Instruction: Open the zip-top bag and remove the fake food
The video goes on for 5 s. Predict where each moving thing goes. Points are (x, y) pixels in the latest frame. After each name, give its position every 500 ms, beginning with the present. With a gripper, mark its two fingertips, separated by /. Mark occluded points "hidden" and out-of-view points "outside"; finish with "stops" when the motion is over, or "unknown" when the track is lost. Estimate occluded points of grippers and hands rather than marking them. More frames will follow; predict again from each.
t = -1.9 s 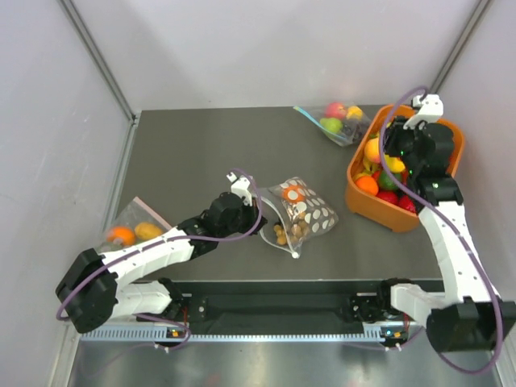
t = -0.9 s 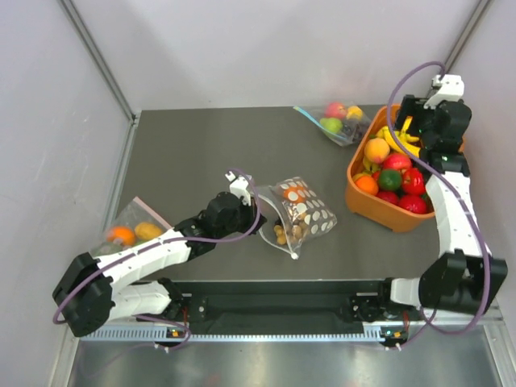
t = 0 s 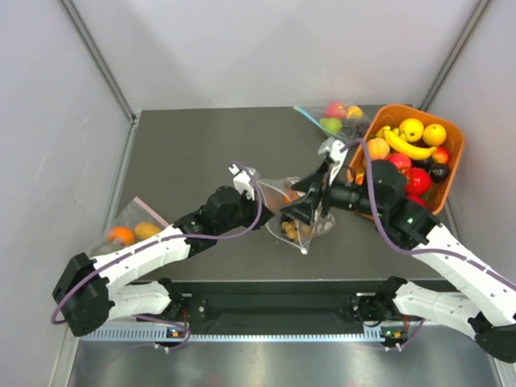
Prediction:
tan longan bunch: (294, 227) (296, 228) (299, 226) (301, 225) hidden hidden hidden (295, 229) (295, 221) (294, 216) (288, 207)
robot's left gripper: (273, 213)/(273, 213) (275, 211)/(275, 211) (275, 210)/(275, 210) (278, 212)/(278, 212) (280, 213)/(280, 213) (281, 213)/(281, 213) (281, 213)/(281, 213) (283, 216)/(283, 216) (284, 208)/(284, 208) (282, 204)/(282, 204) (278, 209)/(278, 209)
robot's right gripper: (280, 206)/(291, 187) (263, 233)/(274, 217) (278, 223)/(295, 212) (291, 218)/(311, 209) (286, 219)/(301, 211) (293, 230)/(306, 223) (302, 232)/(305, 230) (299, 216)/(302, 215) (290, 219)/(293, 216) (294, 218)/(297, 215) (303, 189)/(306, 187)

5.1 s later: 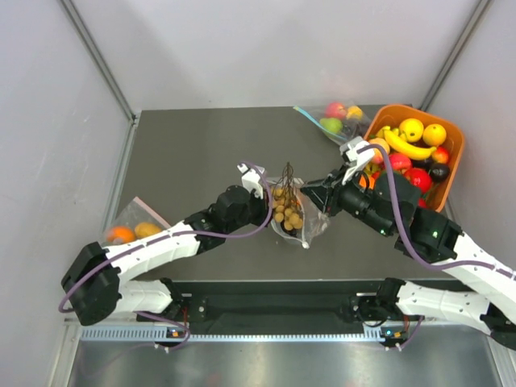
tan longan bunch: (287, 205) (324, 203) (319, 171) (370, 141) (379, 154) (383, 146) (370, 158) stops
robot's right gripper: (304, 185)/(307, 183) (322, 159)/(325, 157) (346, 139)/(350, 138) (390, 124)/(395, 124) (402, 133)/(406, 134) (395, 155)/(399, 156) (383, 152)/(406, 156) (385, 144)/(416, 146) (313, 178)/(328, 164) (271, 229)/(280, 215) (273, 222)/(288, 213)

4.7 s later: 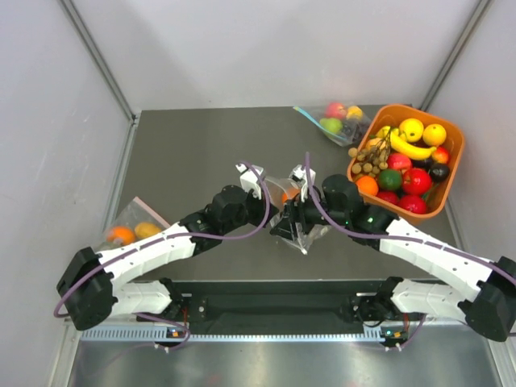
robot's left gripper: (277, 209)/(277, 209) (277, 208)/(277, 208) (280, 212)/(280, 212) (280, 214)/(280, 214) (280, 214)/(280, 214) (278, 215)/(278, 215) (277, 215)/(277, 215) (274, 216)/(274, 216) (273, 219)/(273, 219) (267, 218)/(267, 218) (267, 221)/(267, 221)
robot's right gripper: (270, 231)/(281, 219) (284, 219)/(301, 212) (287, 222)/(306, 215) (281, 226)/(296, 220) (287, 223)/(293, 221) (295, 212)/(298, 211) (284, 226)/(291, 222) (276, 225)/(294, 215) (282, 222)/(287, 219) (292, 209)/(293, 209) (293, 215)/(294, 215)

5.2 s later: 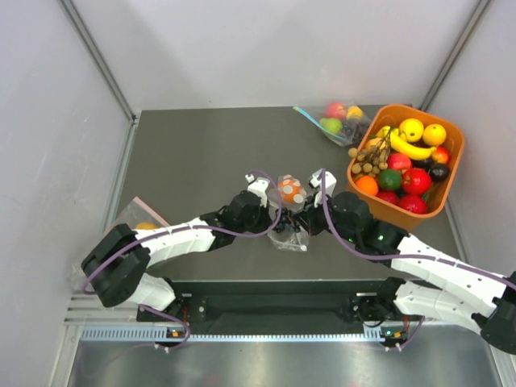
dark grape bunch: (285, 221) (294, 222) (317, 203) (357, 164) (404, 142) (418, 127) (411, 118) (395, 122) stops
robot's right gripper: (293, 215)/(294, 215) (303, 215)/(303, 215) (330, 194)/(331, 194) (372, 153)/(373, 153) (423, 136)/(424, 136) (433, 121)/(434, 122) (423, 112)/(423, 112) (405, 109)/(424, 111) (408, 108)/(433, 111) (342, 146)/(365, 136) (272, 231)/(284, 216)

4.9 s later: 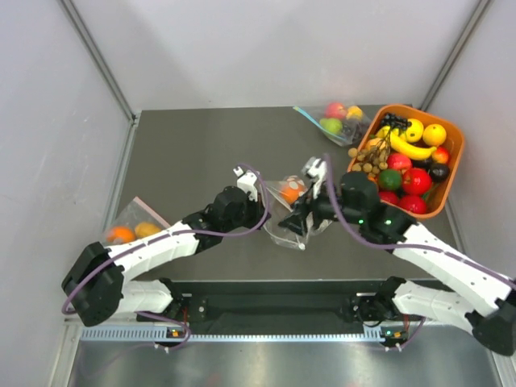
polka-dot zip-top bag: (294, 213) (293, 212) (292, 209) (295, 207) (288, 209) (270, 215) (259, 227) (260, 229) (267, 224) (269, 228) (270, 231)
fake orange: (292, 191) (290, 192) (287, 193) (282, 195) (279, 199) (255, 219) (245, 237) (242, 238) (247, 236) (253, 237) (257, 240)
robot's left gripper: (269, 215)/(269, 215) (270, 213)/(270, 213) (269, 210)/(269, 210) (275, 215)/(275, 215) (284, 219)/(284, 219) (289, 219)/(289, 219) (293, 222)/(293, 222) (274, 221)/(284, 234) (237, 230)/(253, 237) (241, 241)/(245, 242) (244, 245)/(245, 246)
robot's right gripper: (279, 221)/(291, 205) (266, 226)/(280, 215) (277, 213)/(292, 207) (281, 199)/(298, 195) (269, 200)/(287, 194) (250, 210)/(267, 202) (238, 228)/(249, 216) (243, 225)/(252, 215) (252, 223)/(262, 214) (253, 223)/(263, 214) (251, 238)/(260, 227)

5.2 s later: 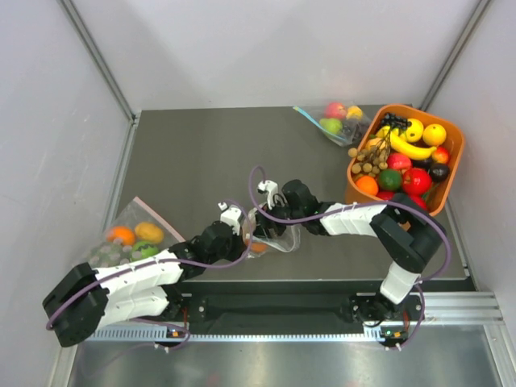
polka-dot zip-top bag: (271, 232) (271, 232) (274, 229) (273, 222) (267, 207) (266, 202) (266, 201) (268, 199) (271, 198) (274, 200) (272, 204)
fake orange: (257, 242) (257, 243) (271, 234) (310, 210) (393, 163) (429, 140) (431, 134) (423, 136) stops
robot's left gripper: (245, 246)/(245, 246) (244, 246)/(244, 246) (245, 234)/(245, 234) (241, 223)/(241, 223) (236, 212)/(236, 212) (235, 211)/(235, 211) (235, 211)/(235, 211) (236, 211)/(236, 211) (234, 205)/(243, 206) (219, 194)/(245, 197) (191, 171)/(220, 168)
robot's right gripper: (250, 240)/(260, 229) (252, 238)/(258, 231) (263, 232)/(272, 222) (294, 213)/(305, 204) (390, 150)/(408, 150) (434, 135)/(449, 142) (433, 124)/(447, 130) (421, 121)/(445, 131) (413, 125)/(442, 133) (367, 158)/(397, 158) (359, 175)/(389, 174)

